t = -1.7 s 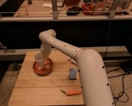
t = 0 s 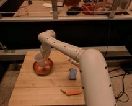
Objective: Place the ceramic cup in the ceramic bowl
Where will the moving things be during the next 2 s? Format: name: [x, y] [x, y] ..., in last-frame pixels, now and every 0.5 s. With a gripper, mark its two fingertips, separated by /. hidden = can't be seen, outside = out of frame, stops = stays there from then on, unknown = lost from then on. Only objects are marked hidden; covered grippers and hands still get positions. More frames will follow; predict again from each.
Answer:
white cup: [40, 60] [40, 60] [40, 60] [40, 60] [42, 62]
robot gripper: [43, 59]/[46, 59] [43, 59]/[46, 59] [43, 59]/[46, 59] [43, 60]/[46, 60] [43, 60]/[48, 61]

